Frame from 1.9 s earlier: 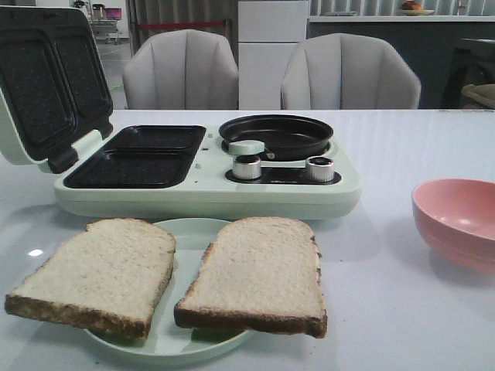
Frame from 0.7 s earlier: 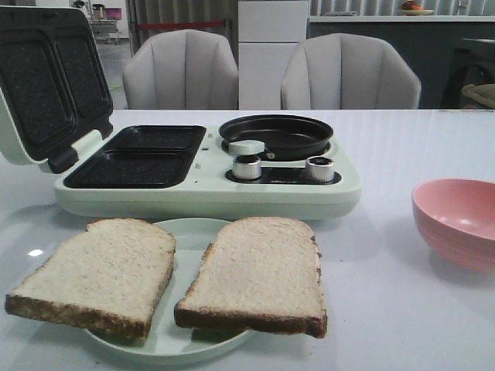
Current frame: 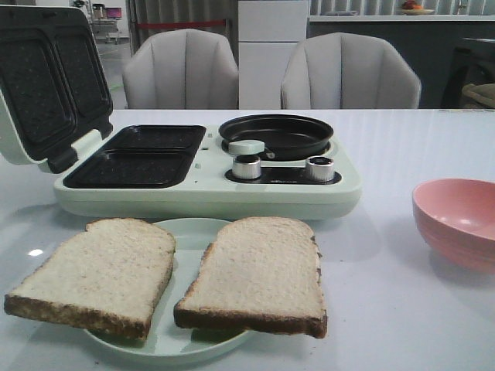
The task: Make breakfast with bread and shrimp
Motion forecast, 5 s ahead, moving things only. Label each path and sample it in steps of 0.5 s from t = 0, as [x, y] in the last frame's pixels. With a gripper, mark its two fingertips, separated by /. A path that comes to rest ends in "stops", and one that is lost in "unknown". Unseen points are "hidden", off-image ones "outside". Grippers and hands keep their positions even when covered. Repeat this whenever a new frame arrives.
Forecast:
bread slice: [96, 277] [96, 277] [96, 277] [96, 277] [96, 277] [96, 277] [96, 277] [95, 269] [106, 193] [151, 50] [170, 39]
robot's left gripper: outside outside outside outside outside outside [52, 240]/[33, 327] [47, 271]/[40, 308] [29, 184]/[28, 208] outside outside

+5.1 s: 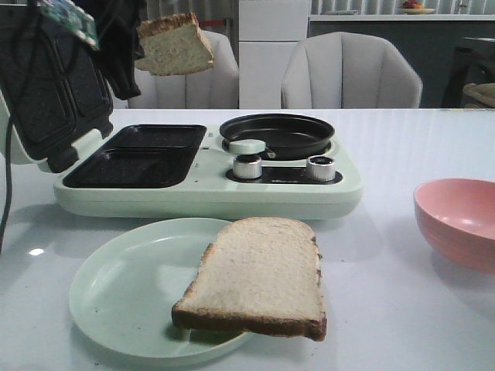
bread slice: [172, 45] [174, 105] [171, 128] [164, 132] [161, 141] stops
bread slice: [254, 278] [254, 278] [254, 278] [254, 278] [254, 278] [254, 278] [254, 278] [254, 278] [254, 278] [254, 278] [254, 255]
robot's left gripper: outside/[126, 6] [146, 76]/[150, 88] [134, 76]/[147, 110] [100, 54]/[113, 97] [63, 47]/[90, 84] outside stops
robot's right gripper: outside outside outside outside outside outside outside outside [416, 175]/[487, 223] [302, 263]/[370, 295] [274, 284]/[320, 304]

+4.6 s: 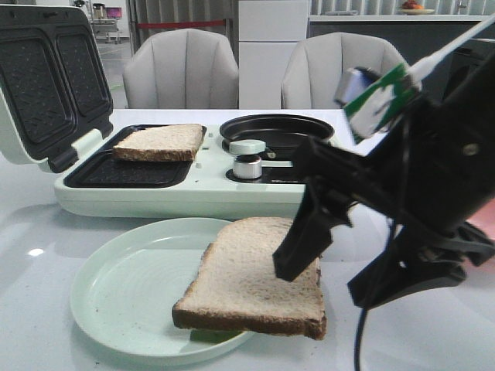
bread slice: [254, 278] [254, 250] [255, 222] [200, 144] [135, 121] [118, 144] [122, 153] stops
robot's right gripper: [293, 265]/[359, 296] [277, 284]/[313, 300] [280, 250]/[307, 262] [243, 91]/[267, 108] [152, 86]/[173, 99] [134, 121]/[174, 144] [189, 42]/[232, 59] [371, 37]/[428, 37] outside outside outside

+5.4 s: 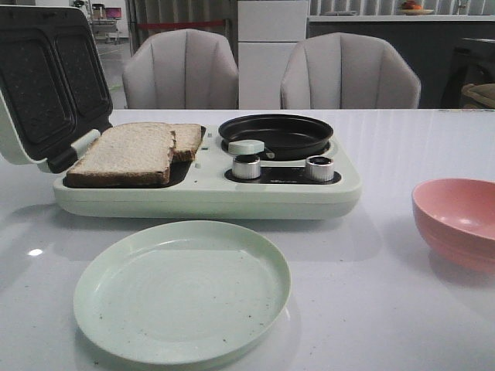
mint green sandwich maker lid: [49, 87] [49, 87] [49, 87] [53, 84] [78, 92] [131, 128] stops
robot's left gripper: outside outside outside outside [13, 12]/[21, 6] outside outside stops

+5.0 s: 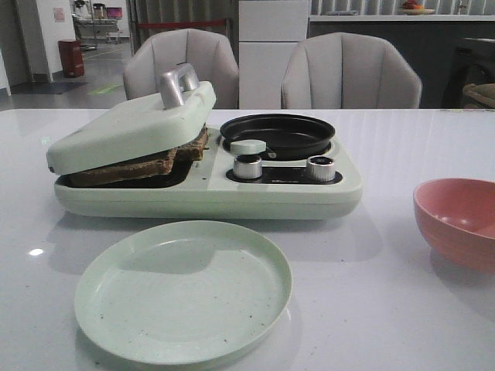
pink bowl: [463, 223] [462, 222] [438, 152] [414, 82] [370, 28] [322, 19] [294, 42] [297, 38] [300, 24] [300, 36] [368, 48]
orange shrimp: hidden hidden hidden hidden [364, 50] [314, 48] [292, 76] [297, 74] [299, 57] [277, 124] [273, 138]
robot's right gripper: outside outside outside outside outside outside outside outside outside [309, 4]/outside outside

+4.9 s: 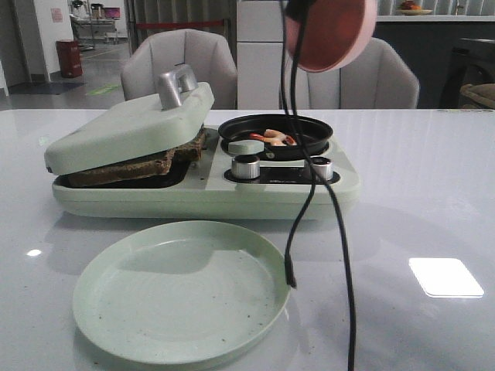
pink bowl: [329, 28] [484, 110] [470, 196] [470, 221] [469, 226] stops
robot's right gripper: outside outside outside outside [491, 95]/outside outside outside stops

